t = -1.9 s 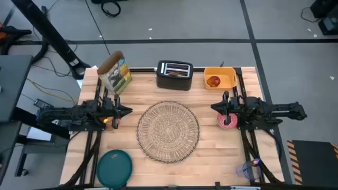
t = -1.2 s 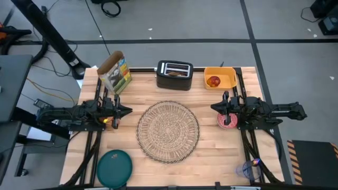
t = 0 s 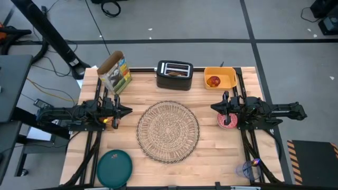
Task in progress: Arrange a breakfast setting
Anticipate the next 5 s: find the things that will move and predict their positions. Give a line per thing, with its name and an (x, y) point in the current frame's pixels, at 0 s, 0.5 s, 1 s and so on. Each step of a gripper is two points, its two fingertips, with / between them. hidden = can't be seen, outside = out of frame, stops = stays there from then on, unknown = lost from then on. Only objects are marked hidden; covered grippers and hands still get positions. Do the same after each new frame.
pink patterned bowl: (228, 119) (228, 119) (228, 119) (228, 119) (228, 119) (228, 119) (228, 119) (228, 119) (225, 119) (214, 118) (203, 116)
robot's right gripper: (210, 106)/(210, 105) (210, 106)/(210, 105) (210, 106)/(210, 105) (213, 97)/(213, 96) (197, 107)/(197, 107) (192, 126)/(192, 126) (206, 132)/(206, 131) (216, 120)/(220, 117) (215, 124)/(219, 121) (218, 124)/(220, 123) (206, 125)/(207, 124)

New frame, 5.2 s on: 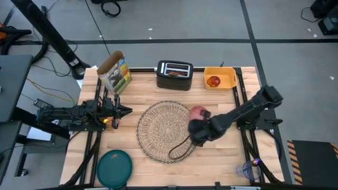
pink patterned bowl: (199, 116) (183, 120) (170, 124) stops
robot's right gripper: (194, 127)/(195, 126) (175, 138)/(175, 137) (173, 135)/(173, 134) (172, 137)/(171, 134) (171, 138)/(169, 134) (182, 122)/(182, 117) (201, 91)/(205, 88) (213, 80)/(217, 81) (216, 79)/(220, 81) (217, 80)/(220, 82) (219, 80)/(220, 80)

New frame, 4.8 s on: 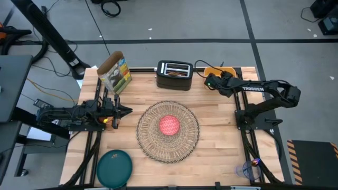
red apple: hidden hidden hidden hidden (192, 94) (178, 98) (159, 101) (155, 109) stops
robot's right gripper: (219, 80)/(220, 81) (219, 78)/(220, 79) (220, 75)/(221, 75) (213, 74)/(214, 74) (197, 88)/(197, 88) (178, 95)/(179, 95) (159, 100)/(159, 99) (153, 109)/(153, 109) (152, 110)/(153, 108) (150, 112)/(152, 108) (166, 146)/(165, 140)

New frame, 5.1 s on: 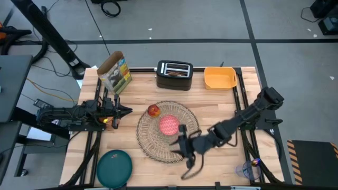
colorful cereal box: (115, 73) (115, 73) (115, 73) (115, 73) (115, 73) (115, 73) (115, 74) (114, 73) (120, 70) (137, 85) (150, 93)
robot's left gripper: (132, 110)/(132, 111) (132, 109)/(132, 110) (129, 96)/(130, 97) (125, 80)/(129, 84) (112, 66)/(120, 69) (104, 67)/(111, 70) (108, 76)/(113, 79) (113, 77)/(113, 77) (114, 73)/(114, 73) (127, 91)/(127, 91) (134, 98)/(134, 98)
robot's right gripper: (170, 152)/(169, 146) (180, 166)/(179, 160) (182, 163)/(181, 157) (184, 162)/(184, 156) (187, 165)/(186, 160) (186, 169)/(186, 163) (182, 163)/(181, 158) (178, 158)/(178, 153) (170, 139)/(170, 132) (167, 123)/(169, 111) (173, 118)/(171, 104)

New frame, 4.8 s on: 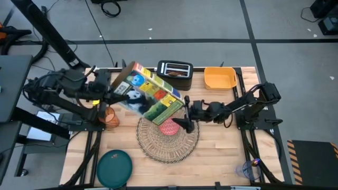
colorful cereal box: (148, 93) (153, 93) (156, 96) (159, 99) (161, 98) (162, 99) (161, 100) (169, 104) (180, 109) (189, 112) (193, 115)
robot's left gripper: (131, 97)/(131, 97) (139, 100)/(139, 100) (139, 106)/(139, 106) (144, 110)/(144, 110) (146, 107)/(146, 107) (147, 102)/(147, 105) (131, 96)/(130, 104) (116, 96)/(114, 104) (125, 109)/(124, 116) (139, 118)/(138, 124) (142, 121)/(142, 127)
robot's right gripper: (172, 119)/(170, 105) (175, 115)/(172, 101) (176, 109)/(175, 96) (178, 112)/(174, 97) (177, 108)/(174, 97) (177, 107)/(175, 98) (177, 109)/(175, 100) (180, 115)/(178, 106) (196, 115)/(194, 107) (202, 118)/(201, 110) (204, 120)/(203, 112)

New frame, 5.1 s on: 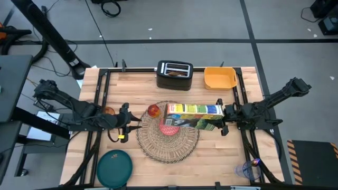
robot's left gripper: (142, 121)/(142, 127) (144, 119)/(144, 125) (146, 120)/(147, 126) (146, 120)/(147, 126) (146, 120)/(147, 126) (146, 120)/(147, 126) (147, 120)/(147, 126) (147, 120)/(147, 126) (147, 120)/(147, 126) (148, 123)/(148, 130) (149, 124)/(148, 131)

